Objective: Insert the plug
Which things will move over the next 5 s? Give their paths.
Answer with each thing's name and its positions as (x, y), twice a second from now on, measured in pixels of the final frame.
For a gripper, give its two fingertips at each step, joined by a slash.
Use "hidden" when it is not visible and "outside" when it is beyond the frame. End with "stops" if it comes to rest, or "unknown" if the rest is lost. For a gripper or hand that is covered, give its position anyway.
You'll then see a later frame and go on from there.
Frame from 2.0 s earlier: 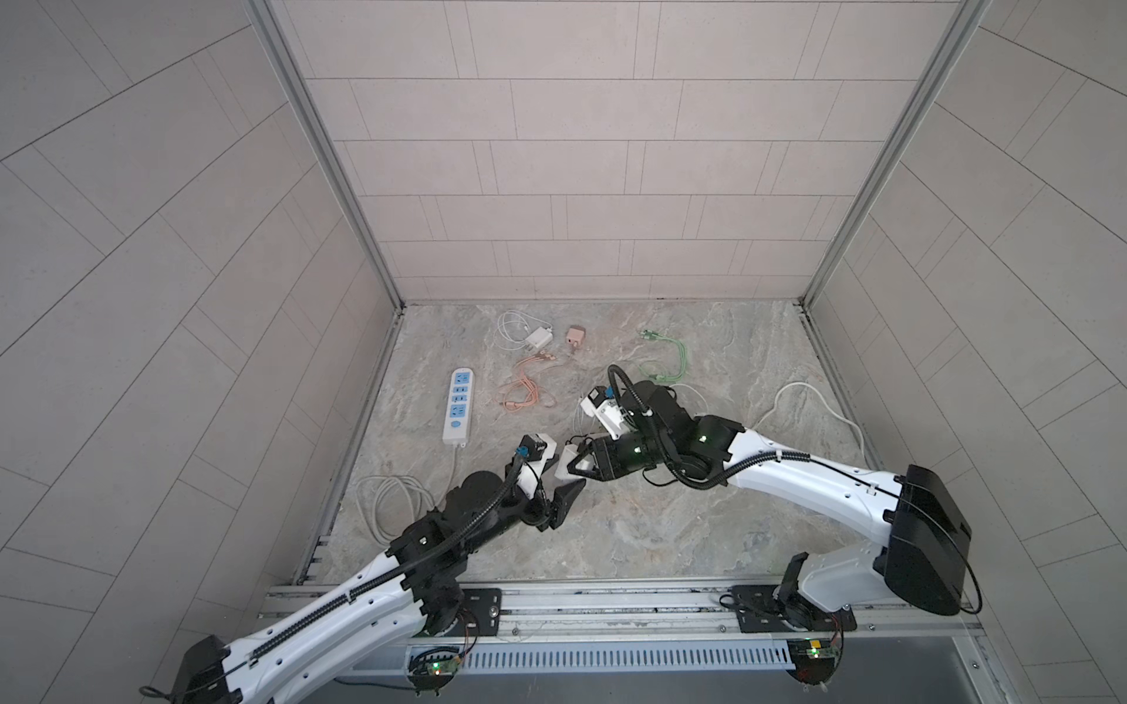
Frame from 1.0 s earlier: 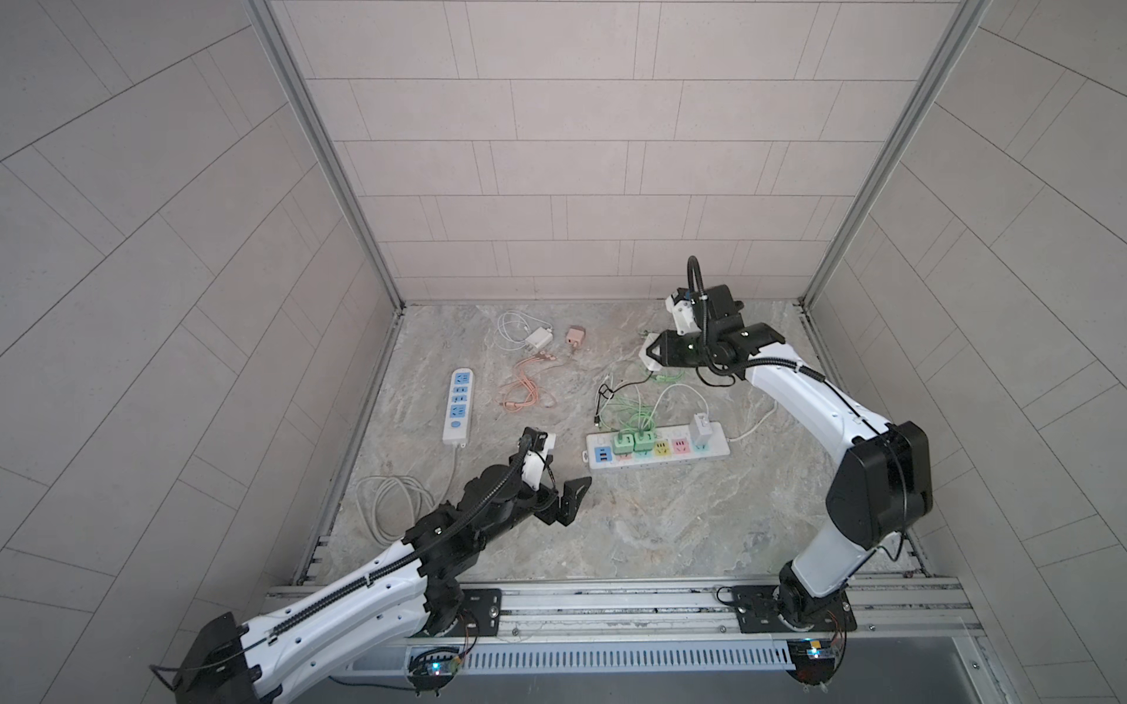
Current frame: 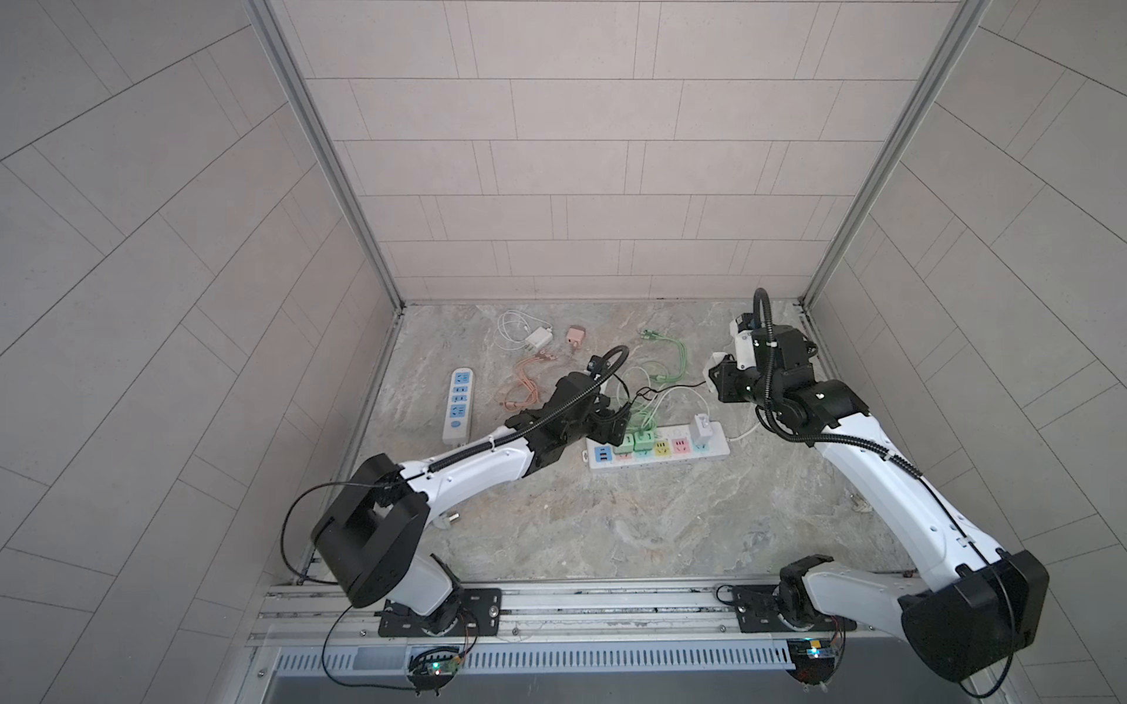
white charger with black cable: (720, 368) (697, 380) (678, 373) (680, 371) (684, 368) (687, 374) (678, 391) (683, 421) stops
left gripper: (622, 410)/(629, 422) (641, 408)/(650, 422) (636, 398)/(643, 415) (645, 419)/(650, 435) (641, 418)/(646, 434) (637, 420)/(637, 438) (630, 422)/(630, 442) (632, 421)/(630, 440) (630, 412)/(627, 433) stops
right gripper: (715, 364)/(710, 377) (696, 375)/(690, 387) (678, 368)/(673, 380) (680, 366)/(674, 378) (683, 363)/(678, 376) (685, 371)/(680, 383) (678, 387)/(673, 400) (683, 419)/(676, 431) (680, 422)/(674, 436) stops

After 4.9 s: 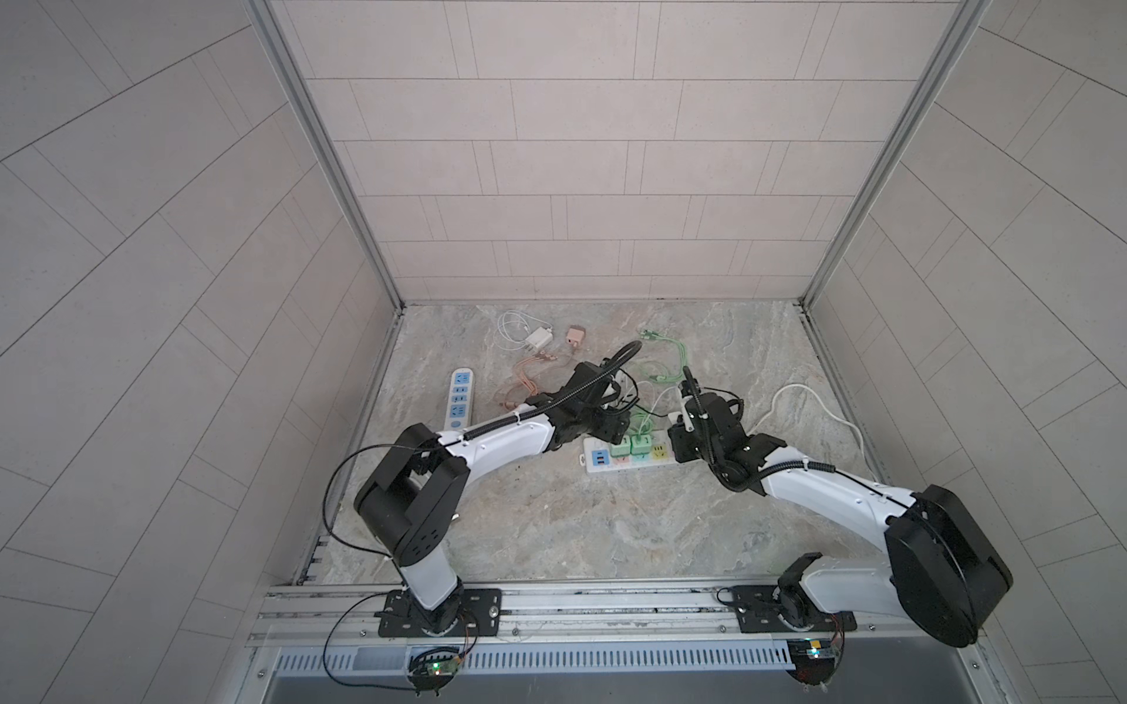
left gripper: (627, 412)/(623, 433) (627, 410)/(623, 431) (627, 409)/(623, 430) (618, 406)/(615, 428) (619, 403)/(616, 426) (625, 411)/(621, 433) (627, 414)/(622, 436) (627, 414)/(622, 438) (592, 406)/(590, 434) (563, 391)/(565, 419) (502, 372)/(509, 396)

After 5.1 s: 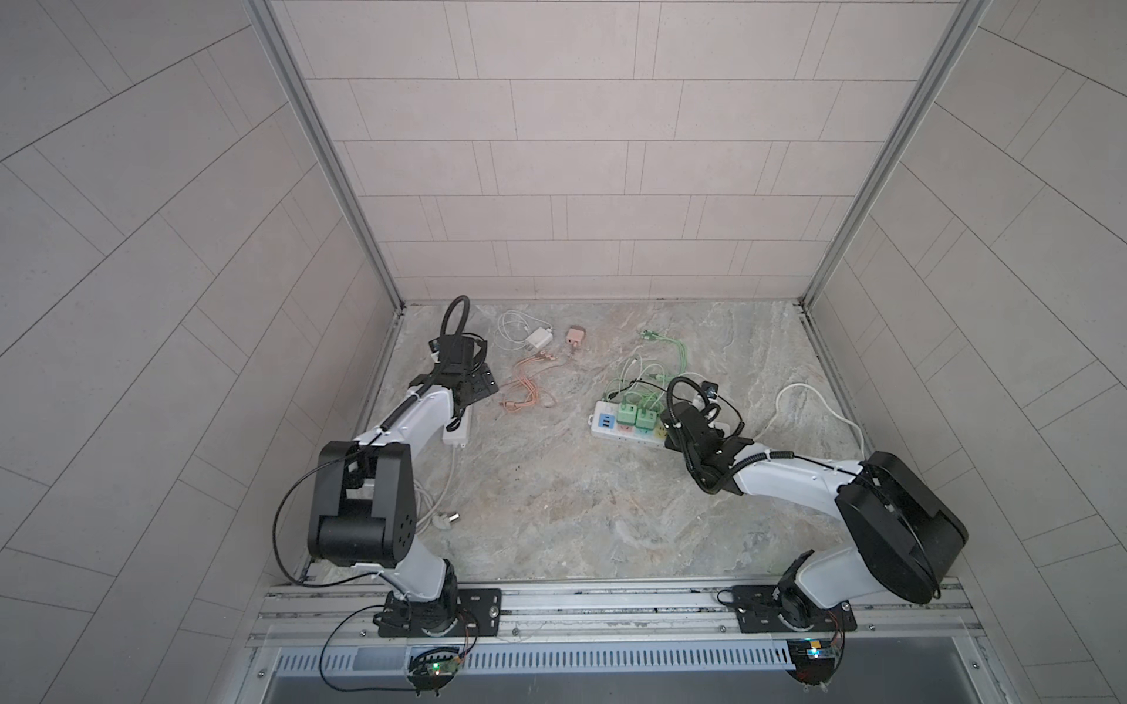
small power strip with blue sockets: (458, 407) (461, 407) (474, 408) (512, 422) (555, 449) stops
left gripper: (488, 368)/(497, 391) (486, 379)/(494, 401) (485, 390)/(499, 408) (500, 416)/(527, 420) (541, 431)/(565, 443) (527, 380)/(537, 403) (535, 334)/(541, 357) (550, 322)/(551, 343) (563, 329)/(556, 350) stops
right gripper: (671, 422)/(667, 444) (681, 431)/(677, 452) (690, 436)/(687, 458) (676, 423)/(677, 446) (613, 427)/(619, 452) (590, 434)/(596, 458) (602, 417)/(607, 442) (632, 412)/(635, 435) (637, 414)/(639, 436) (641, 419)/(641, 442) (643, 420)/(643, 443)

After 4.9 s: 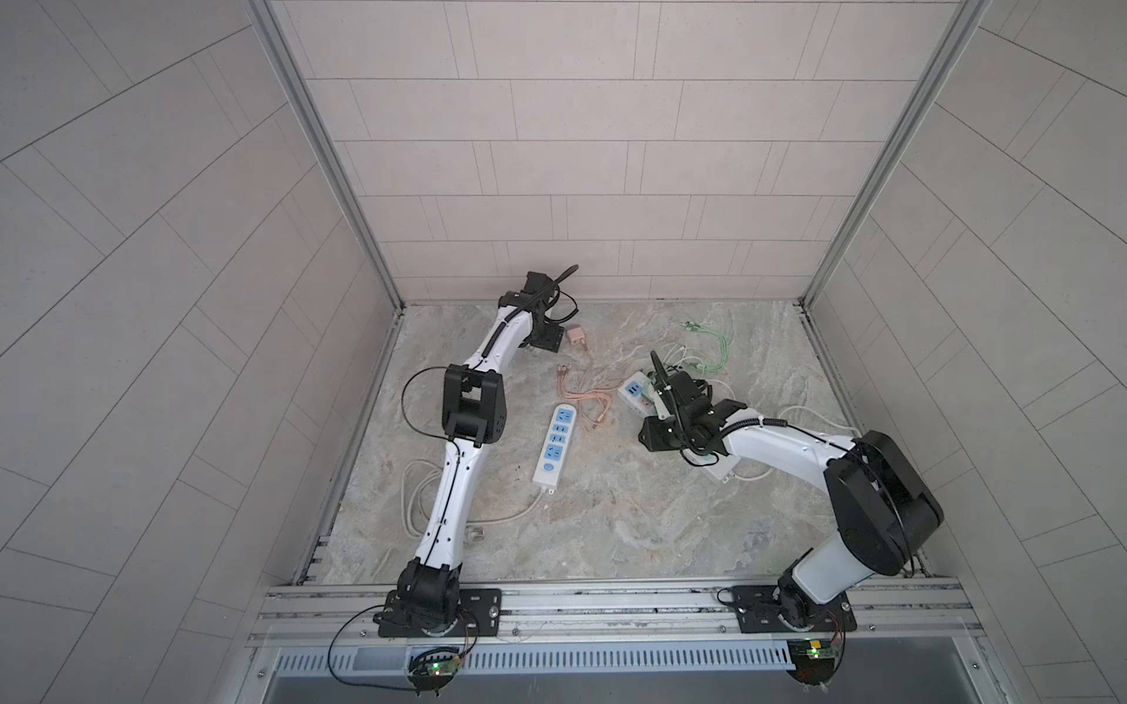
white charger with white cable: hidden hidden hidden hidden (550, 353) (571, 374) (580, 384) (582, 388) (583, 391) (584, 396) (585, 401)
left gripper: (560, 329)/(555, 350) (560, 334)/(555, 356) (562, 334)/(557, 356) (555, 343)/(553, 364) (549, 354)/(559, 367) (562, 377)/(578, 386) (571, 388)/(588, 400) (573, 392)/(591, 405) (574, 395)/(592, 409) stops
right gripper: (643, 421)/(643, 444) (648, 419)/(646, 442) (655, 419)/(652, 442) (658, 418)/(653, 438) (656, 411)/(651, 424) (628, 396)/(621, 407) (601, 380)/(594, 391) (589, 383)/(583, 393) stops

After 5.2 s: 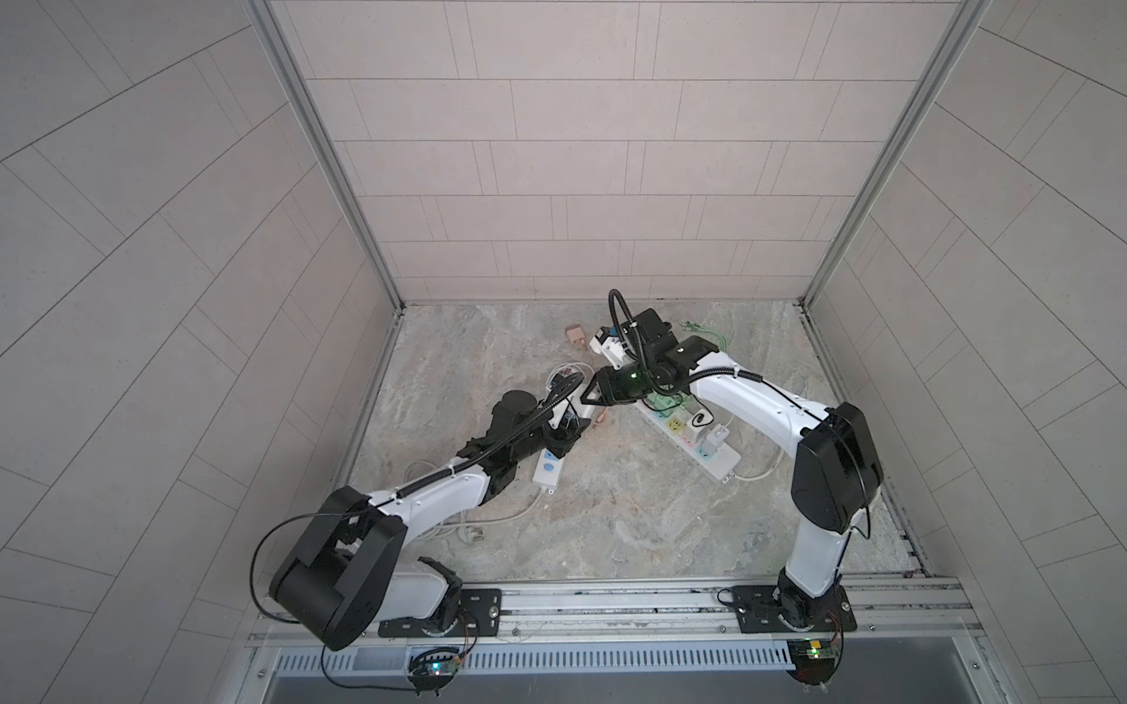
white charger with white cable: (585, 403) (587, 404) (583, 408) (575, 414) (568, 418) (566, 413) (561, 411) (565, 409) (569, 413) (566, 419) (563, 421)
left gripper: (574, 403)/(590, 419) (572, 401)/(595, 421) (561, 410)/(583, 434) (545, 428)/(559, 454) (532, 441)/(540, 470) stops
right gripper: (586, 391)/(581, 403) (588, 393)/(582, 404) (582, 400)/(581, 411) (571, 409)/(577, 422) (562, 416)/(574, 430) (560, 413)/(573, 426) (555, 411)/(568, 424) (559, 409)/(572, 423) (564, 415)/(576, 427) (562, 419)/(577, 435) (560, 421)/(576, 438)

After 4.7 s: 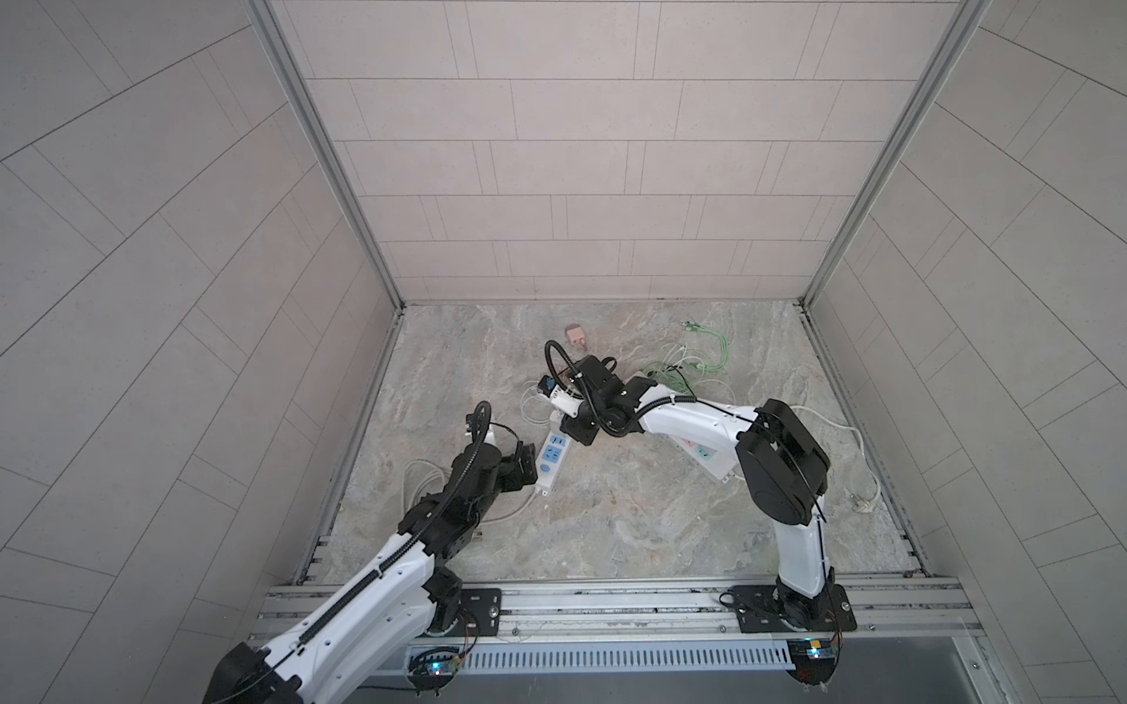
pink charger with orange cable: (576, 334) (576, 334) (576, 334) (576, 334) (576, 334) (576, 334) (576, 334) (585, 358) (599, 386) (615, 408) (632, 429)
left gripper: (530, 444)/(535, 475) (530, 440)/(537, 475) (530, 425)/(537, 458) (525, 421)/(533, 453) (519, 419)/(528, 451) (524, 398)/(534, 429) (532, 364)/(542, 396) (556, 355)/(559, 384) (582, 358)/(580, 384) (606, 386)/(609, 413) (630, 414)/(637, 442)
right gripper: (560, 421)/(576, 438) (560, 421)/(576, 438) (583, 410)/(595, 425) (589, 377)/(596, 393) (590, 338)/(592, 357) (575, 354)/(580, 375) (575, 360)/(580, 383) (595, 383)/(600, 406) (620, 409)/(625, 432) (644, 431)/(651, 455) (669, 452)/(676, 477)

